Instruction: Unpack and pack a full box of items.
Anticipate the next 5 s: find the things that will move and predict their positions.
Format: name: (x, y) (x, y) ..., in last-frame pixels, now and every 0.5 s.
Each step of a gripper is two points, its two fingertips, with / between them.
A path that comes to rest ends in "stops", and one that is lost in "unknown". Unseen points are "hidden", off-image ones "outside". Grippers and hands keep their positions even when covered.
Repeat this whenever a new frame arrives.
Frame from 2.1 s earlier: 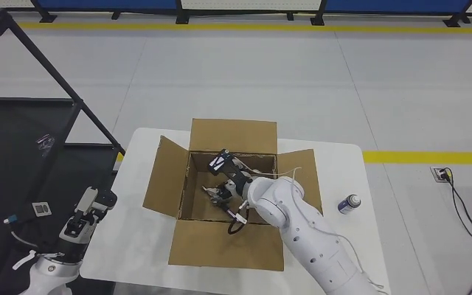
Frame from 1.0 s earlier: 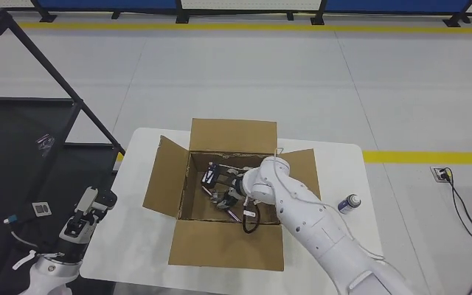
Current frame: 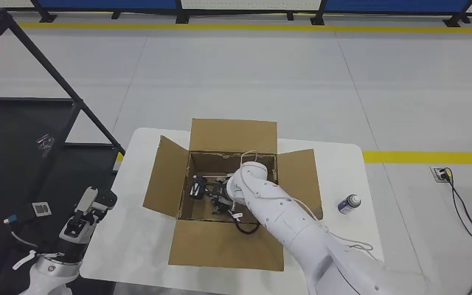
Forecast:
robot's right gripper: (213, 216)/(222, 179) (212, 202)/(215, 193) (214, 190)/(214, 190) (210, 187)/(212, 181) (216, 187)/(220, 176) (219, 182)/(224, 172) (216, 190)/(222, 176) (216, 186)/(224, 171) (214, 193)/(227, 168) (211, 199)/(232, 167) (211, 192)/(241, 171)

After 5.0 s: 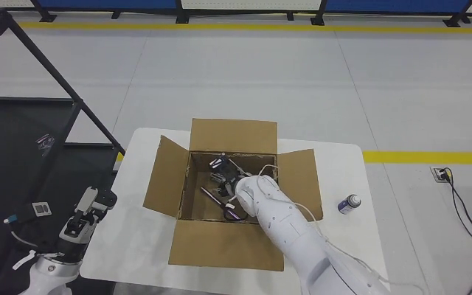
robot's left gripper: (108, 192)/(91, 190) (108, 192)/(91, 190) (113, 193)/(101, 192) (113, 191)/(102, 191) (118, 189)/(110, 187) (119, 188)/(112, 187) (120, 187)/(112, 186) (114, 188)/(104, 186) (115, 191)/(105, 190) (107, 194)/(95, 192) (106, 194)/(93, 191)
robot's right gripper: (211, 192)/(241, 171) (210, 189)/(241, 172) (207, 190)/(235, 174) (215, 182)/(225, 176) (212, 183)/(221, 175) (213, 181)/(221, 171) (226, 191)/(234, 178) (227, 191)/(234, 178) (234, 197)/(238, 184) (242, 193)/(247, 180) (242, 194)/(246, 181)

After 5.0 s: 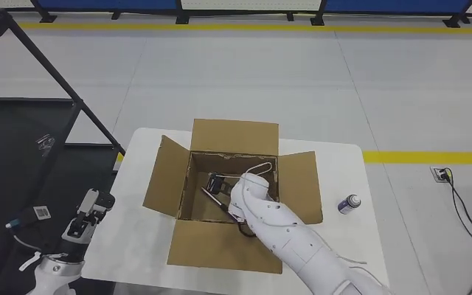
round silver metal part: hidden hidden (241, 187) (242, 187) (243, 187) (243, 187) (239, 184) (225, 178) hidden hidden (318, 184)
robot's left gripper: (106, 194)/(93, 191) (107, 193)/(95, 190) (113, 190)/(102, 187) (111, 189)/(99, 185) (112, 188)/(102, 184) (113, 188)/(103, 184) (112, 188)/(102, 184) (120, 189)/(111, 187) (115, 186)/(107, 184) stops
robot's right gripper: (242, 194)/(246, 181) (230, 203)/(243, 166) (224, 201)/(240, 163) (232, 206)/(254, 175) (232, 204)/(254, 177) (230, 203)/(253, 178) (233, 190)/(241, 180) (221, 192)/(228, 177) (234, 187)/(246, 172) (242, 177)/(256, 165) (319, 190)/(336, 186)

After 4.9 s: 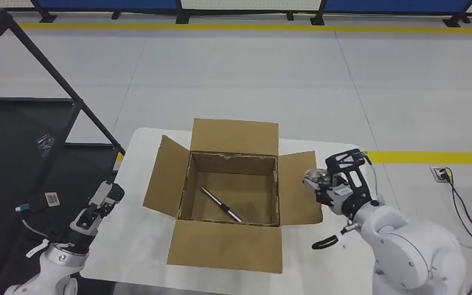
round silver metal part: (316, 179) (328, 201) (340, 223) hidden hidden hidden hidden hidden (344, 227) stops
robot's left gripper: (116, 186)/(107, 184) (116, 186)/(107, 184) (116, 186)/(107, 184) (116, 186)/(107, 184) (116, 186)/(107, 184) (106, 191)/(95, 188) (92, 198)/(75, 194) stops
robot's right gripper: (306, 180)/(322, 175) (332, 222)/(346, 219) (335, 227)/(348, 225) (332, 228)/(356, 222) (335, 208)/(373, 193) (237, 193)/(268, 164) (207, 208)/(236, 182) (207, 208)/(235, 181) (206, 233)/(229, 200) (203, 225)/(232, 197) (211, 221)/(225, 207)

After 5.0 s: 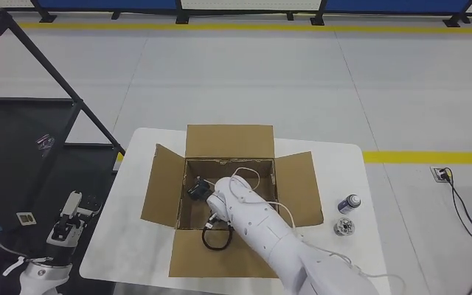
metal rod with black band: hidden hidden (219, 210) (221, 206) (225, 200) (229, 193) (233, 193) (252, 199) (295, 209) (328, 217) (322, 223)
robot's right gripper: (211, 221)/(225, 207) (213, 221)/(226, 208) (218, 213)/(219, 212) (210, 199)/(211, 199) (207, 191)/(208, 190) (213, 189)/(214, 188) (233, 192)/(234, 191) (243, 180)/(244, 179) (326, 191)/(327, 191) (324, 217)/(325, 217) (316, 225)/(317, 226)

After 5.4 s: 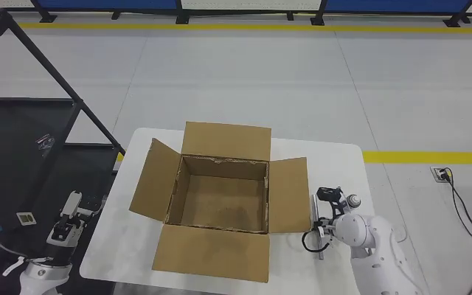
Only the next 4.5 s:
open cardboard box: (220, 195) (220, 195) (220, 195) (220, 195) (220, 195) (213, 194) (206, 192) stops
robot's right gripper: (315, 224)/(316, 225) (309, 220)/(323, 222) (315, 195)/(332, 200) (296, 189)/(320, 194) (281, 186)/(304, 187) (269, 185)/(294, 184) (261, 184)/(287, 181) (285, 198)/(312, 193) (298, 228)/(332, 219) (290, 229)/(326, 220)

